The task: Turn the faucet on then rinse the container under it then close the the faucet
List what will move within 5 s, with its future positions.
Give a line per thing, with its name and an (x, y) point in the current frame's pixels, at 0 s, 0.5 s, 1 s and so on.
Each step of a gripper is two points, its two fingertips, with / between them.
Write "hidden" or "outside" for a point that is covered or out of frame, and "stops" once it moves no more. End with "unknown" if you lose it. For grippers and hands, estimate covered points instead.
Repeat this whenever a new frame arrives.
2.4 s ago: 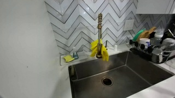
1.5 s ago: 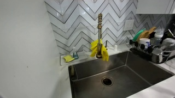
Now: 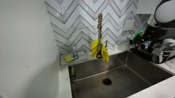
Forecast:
gripper: (150, 47)/(137, 48) (136, 44)/(125, 44) (129, 44)/(119, 44) (129, 43)/(120, 43) (124, 44)/(115, 43) (118, 43)/(111, 42) (116, 43)/(109, 42) (115, 43)/(108, 42) (113, 43)/(106, 41) (113, 43)/(106, 41) (114, 43)/(108, 42)

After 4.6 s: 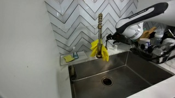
gripper: (113, 43)/(106, 41) (115, 43)/(108, 42) (115, 43)/(109, 40) (121, 42)/(114, 39) (134, 39)/(125, 36) (156, 34)/(147, 31) (161, 34)/(152, 30) outside/(167, 32) outside outside outside

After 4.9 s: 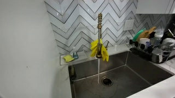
clear plastic container: hidden hidden hidden hidden hidden hidden hidden hidden hidden (174, 44) (165, 46)

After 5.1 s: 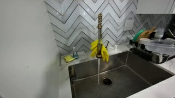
clear plastic container: (164, 47) (162, 47) (160, 49) (145, 57) (132, 65) (130, 67) (121, 71) (115, 72) (113, 71) (111, 70) (110, 69)
gripper: outside outside/(174, 48) (171, 49)/(170, 49) (153, 56)/(153, 56) (140, 64)/(140, 64) (140, 65)/(139, 65) (130, 70)/(129, 70) (123, 72)/(123, 72) (121, 72)/(120, 72) (119, 71)/(118, 71) (118, 71)/(117, 71)

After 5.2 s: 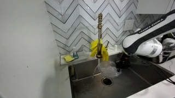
clear plastic container: (110, 69) (116, 72) (125, 66) (130, 58) (131, 50) (133, 48) (135, 48) (140, 54) (143, 54) (145, 54) (150, 54)
gripper: (118, 71)/(117, 71) (124, 72)/(124, 72) (136, 65)/(136, 65) (138, 51)/(137, 51) (137, 40)/(137, 41) (138, 33)/(138, 34) (141, 37)/(141, 38) (148, 46)/(147, 46) (152, 49)/(151, 49) (156, 52)/(156, 52) (164, 54)/(163, 54)

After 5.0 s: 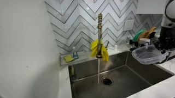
clear plastic container: (150, 54) (154, 59) (170, 56) (174, 58) (174, 61) (174, 64) (173, 67) stops
gripper: (164, 54)/(163, 54) (168, 57)/(167, 57) outside outside outside outside outside outside outside outside (162, 37)/(154, 35)

